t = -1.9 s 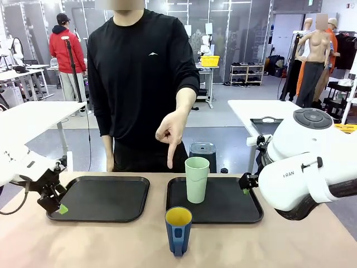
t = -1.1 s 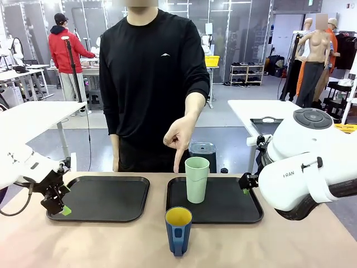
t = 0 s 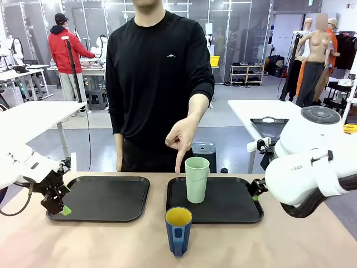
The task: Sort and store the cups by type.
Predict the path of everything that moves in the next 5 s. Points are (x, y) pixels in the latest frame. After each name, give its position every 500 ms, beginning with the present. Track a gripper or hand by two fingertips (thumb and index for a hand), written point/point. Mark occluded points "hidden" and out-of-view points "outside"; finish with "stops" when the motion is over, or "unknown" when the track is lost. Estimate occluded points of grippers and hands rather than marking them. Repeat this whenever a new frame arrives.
robot's right gripper: (279, 190)/(256, 198) (289, 179)/(276, 197) (275, 176)/(274, 199) (276, 178)/(276, 201) (276, 190)/(281, 213) (260, 196)/(267, 219) (235, 192)/(238, 216) (222, 208)/(225, 233) (218, 208)/(222, 231) (217, 207)/(221, 230) (211, 209)/(215, 232)

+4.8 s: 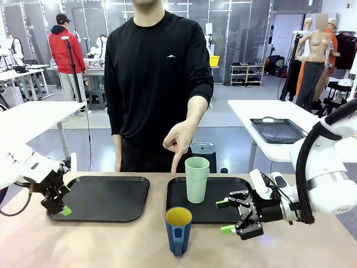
blue mug with yellow interior: (178, 231) (178, 231) (178, 231) (178, 231) (178, 231) (178, 231) (178, 231) (176, 227) (162, 210) (137, 191) (119, 182)
hand on the right: (170, 146)/(173, 174) (170, 146)/(173, 174) (170, 146)/(173, 174) (170, 146)/(174, 174) (171, 146)/(174, 175) (171, 146)/(174, 175) (171, 146)/(175, 175) (181, 151)/(185, 172) (197, 159)/(202, 168) (202, 163)/(206, 172) (204, 165)/(208, 174)
robot's right gripper: (216, 207)/(220, 230) (199, 213)/(203, 234) (188, 215)/(192, 236) (182, 216)/(187, 237) (175, 219)/(181, 241) (171, 223)/(177, 244) (167, 228)/(171, 244) (167, 227)/(171, 244) (155, 207)/(157, 223) (128, 186)/(123, 199) (114, 177)/(105, 187)

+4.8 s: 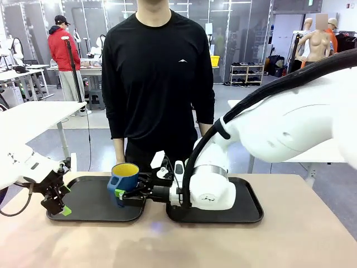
blue mug with yellow interior: (124, 184) (112, 179) (104, 178) (102, 186) (100, 190) stops
robot's right gripper: (119, 180)/(111, 191) (107, 174)/(97, 183) (105, 174)/(94, 183) (104, 184)/(93, 193) (106, 187)/(92, 199) (107, 193)/(92, 207) (120, 186)/(106, 199) (126, 191)/(112, 204) (132, 194)/(118, 208) (134, 195)/(120, 210) (133, 201)/(120, 217)

